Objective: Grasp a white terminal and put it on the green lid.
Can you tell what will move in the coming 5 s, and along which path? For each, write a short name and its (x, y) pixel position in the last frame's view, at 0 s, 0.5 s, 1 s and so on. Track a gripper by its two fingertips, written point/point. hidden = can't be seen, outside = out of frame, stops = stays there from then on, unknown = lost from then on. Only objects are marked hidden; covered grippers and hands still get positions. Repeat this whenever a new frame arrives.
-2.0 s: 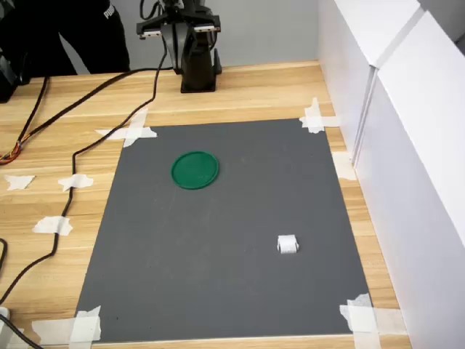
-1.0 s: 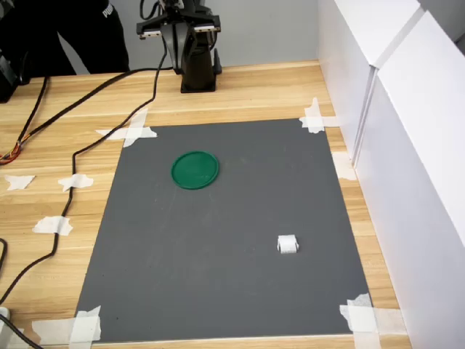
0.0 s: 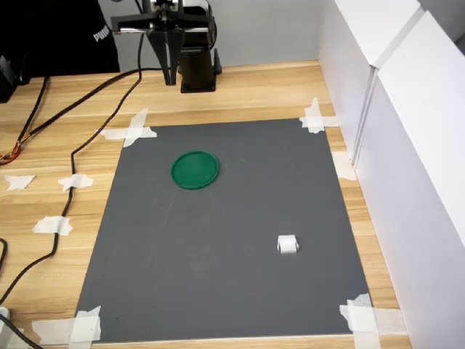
white terminal: (288, 244) (288, 244) (288, 244) (288, 244) (288, 244) (288, 244) (288, 244) (288, 244) (288, 244) (288, 245) (285, 219)
gripper: (172, 88)/(172, 88) (204, 97)/(202, 98) (238, 99)/(210, 128) (274, 127)/(247, 163) (304, 167)/(277, 206) (305, 199)/(281, 237) (303, 216)/(280, 253) (299, 226)/(275, 262) (297, 231)/(278, 258) (295, 235)/(281, 254) (294, 211)/(279, 231)

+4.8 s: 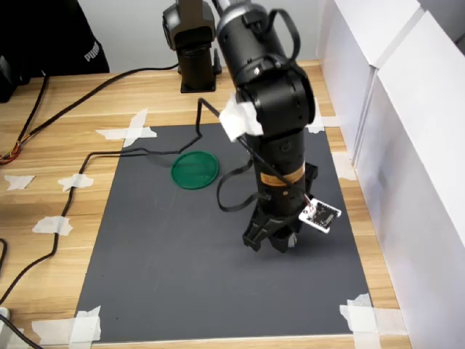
white terminal: (288, 238) (280, 191) (262, 156) (217, 161) (199, 163) (198, 162) (197, 164) (195, 167) (194, 170) stops
gripper: (294, 227)/(280, 247) (286, 183)/(271, 202) (267, 150)/(251, 165) (220, 156)/(202, 169) (209, 157)/(191, 168) (207, 157)/(190, 168) (204, 157)/(187, 168) (205, 158)/(185, 171) (207, 154)/(182, 167) (193, 118)/(192, 118) (207, 59)/(207, 59)

